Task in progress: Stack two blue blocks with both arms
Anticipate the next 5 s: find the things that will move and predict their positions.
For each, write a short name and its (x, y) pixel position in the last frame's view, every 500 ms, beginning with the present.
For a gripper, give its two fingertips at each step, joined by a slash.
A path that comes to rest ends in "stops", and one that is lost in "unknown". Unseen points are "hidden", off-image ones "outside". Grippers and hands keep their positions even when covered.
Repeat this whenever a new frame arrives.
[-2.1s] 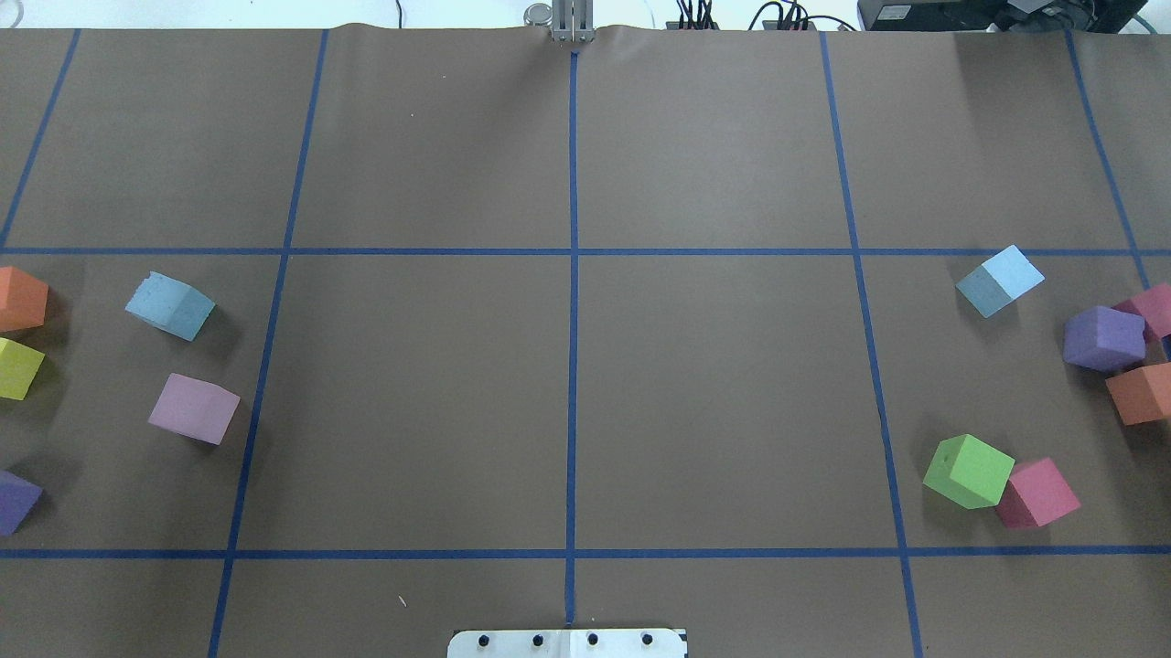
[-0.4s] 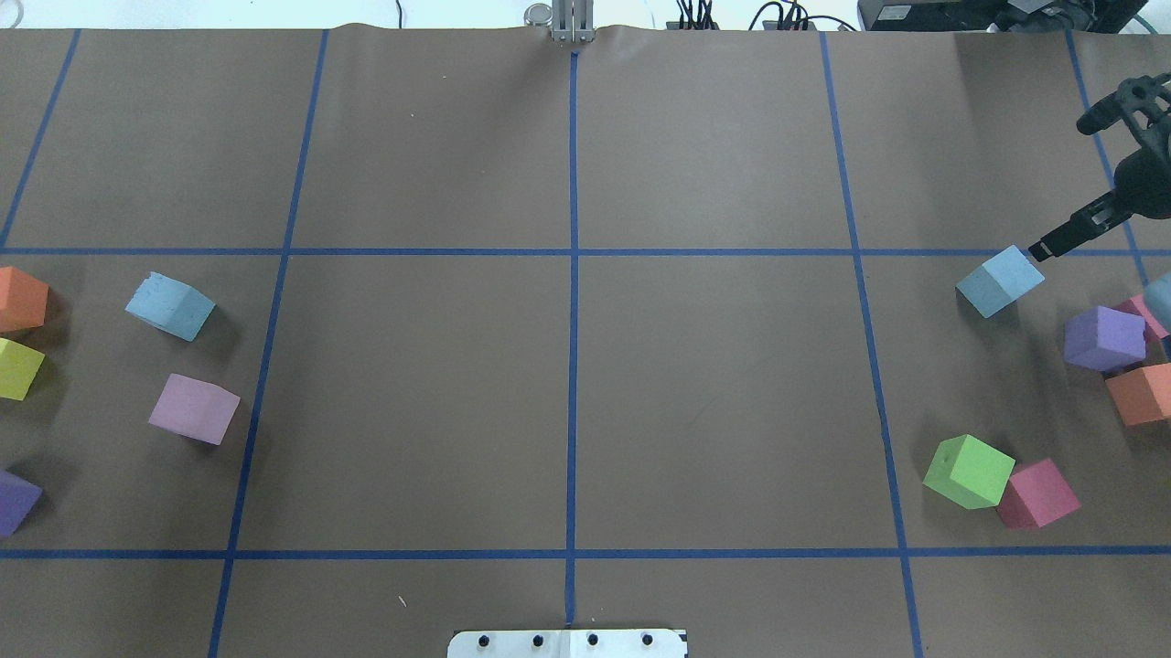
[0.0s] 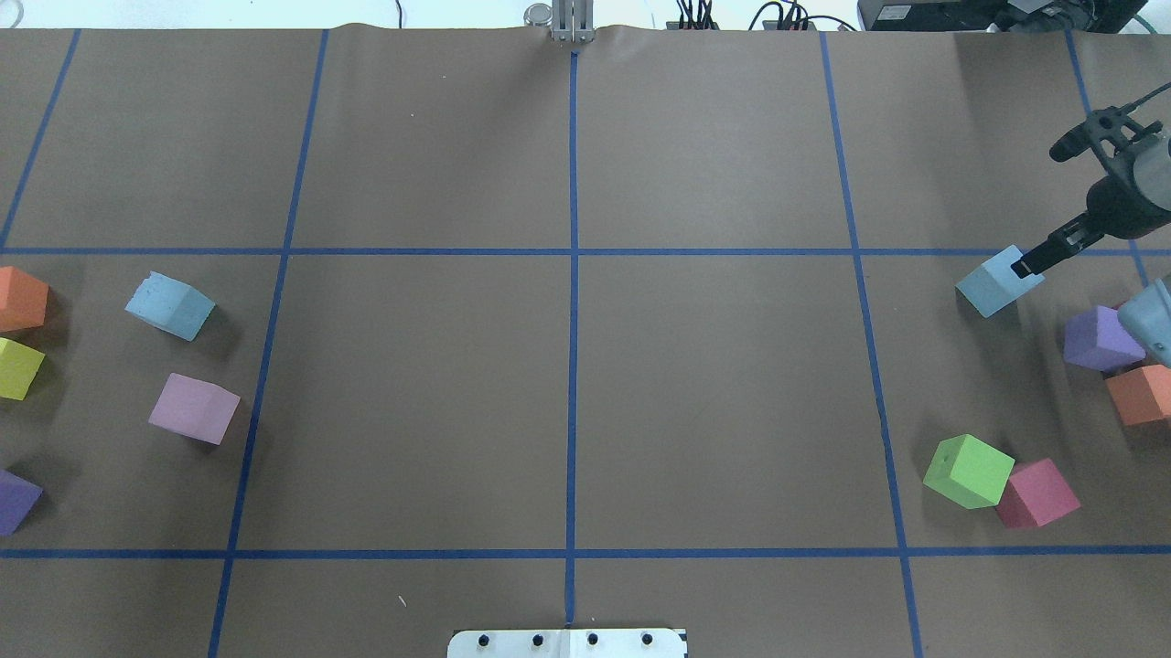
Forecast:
light blue block: (1001, 281) (1001, 281) (1000, 281) (994, 279) (924, 283) (795, 295) (666, 306) (601, 321) (586, 340) (572, 356) (569, 355)
robot's right gripper: (1017, 271)/(1062, 241) (998, 280)/(1043, 252) (981, 293)/(1026, 264) (980, 304)/(1015, 281) (947, 273)/(974, 255) (810, 250)/(843, 240) (646, 288)/(685, 287) (558, 349)/(599, 349) (556, 364)/(596, 364) (549, 366)/(593, 365) (532, 358)/(590, 355)

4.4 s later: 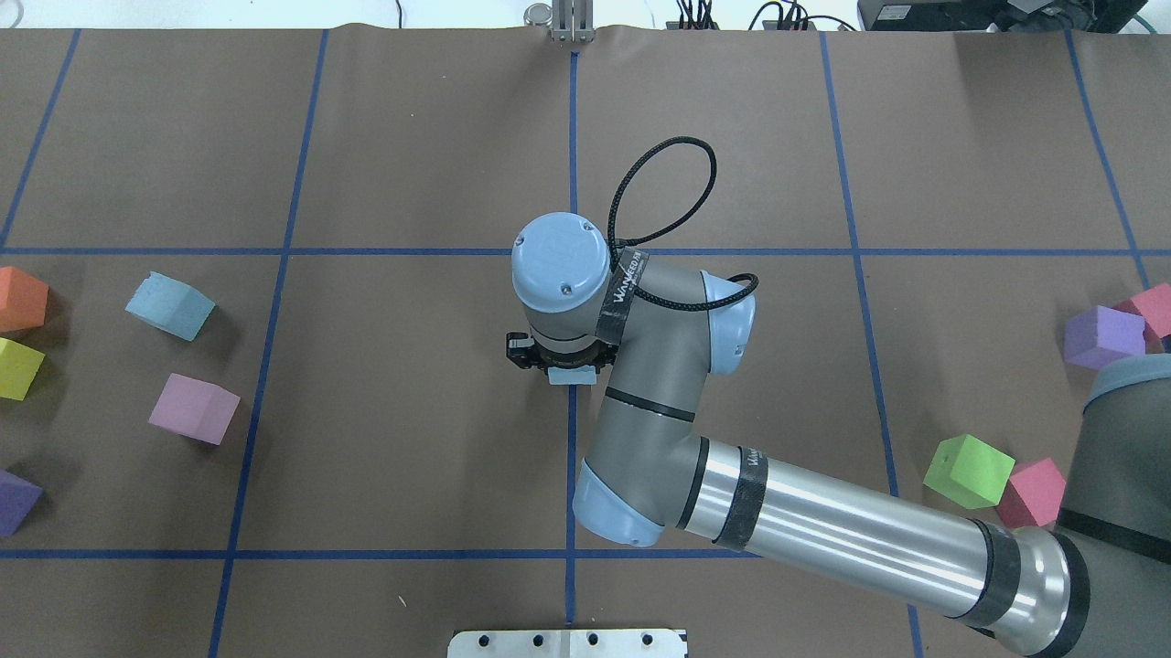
robot's left gripper: outside outside outside outside outside outside (25, 250)/(69, 288) (101, 279)/(155, 305) (121, 287)/(177, 308) (143, 288)/(197, 309) (156, 301)/(207, 323)
robot's right gripper: (552, 367)/(595, 365) (534, 361)/(591, 358) (523, 297)/(599, 296) (673, 234)/(748, 220) (910, 182)/(983, 160) outside outside outside stops

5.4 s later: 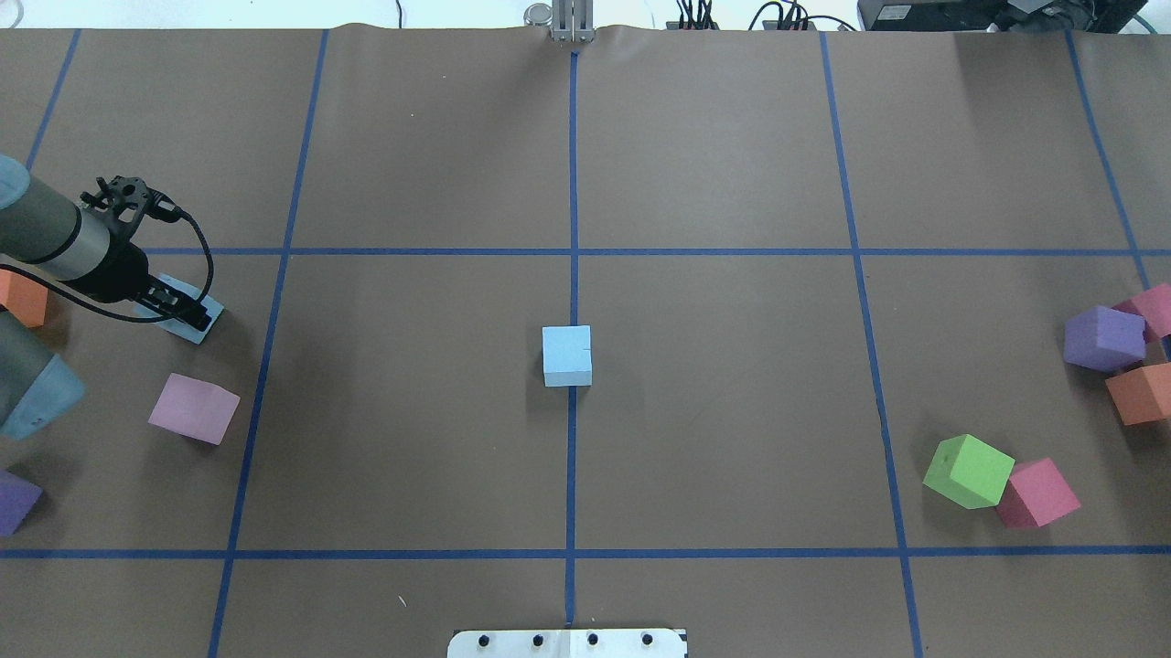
light blue block: (179, 307) (230, 273) (366, 292) (501, 327) (544, 330) (562, 341) stops
robot's left gripper: (171, 306)/(212, 325) (226, 276)/(258, 290) (351, 279)/(390, 287) (487, 329)/(534, 331) (535, 333)/(581, 334) (543, 347)/(589, 349) (546, 351)/(592, 353) (546, 352)/(591, 353) (546, 348)/(596, 350) (532, 329)/(604, 332) (501, 327)/(580, 332)

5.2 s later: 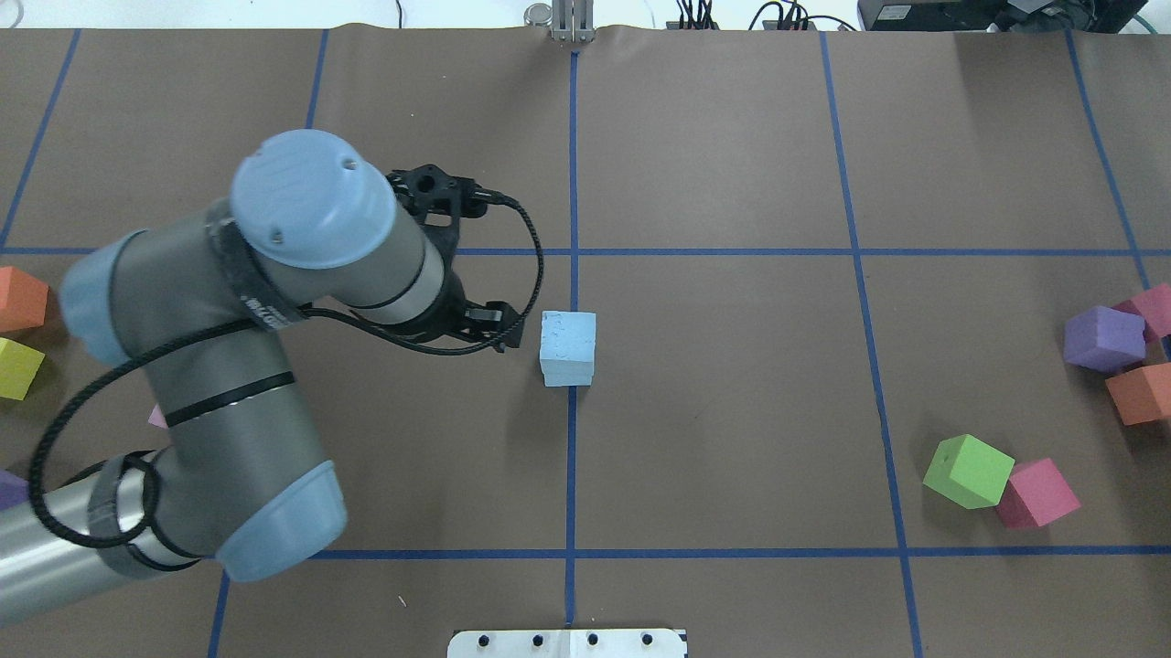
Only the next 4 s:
robot's left gripper: (432, 331)/(510, 343) (235, 269)/(306, 298) outside/(4, 259) outside outside outside outside stops

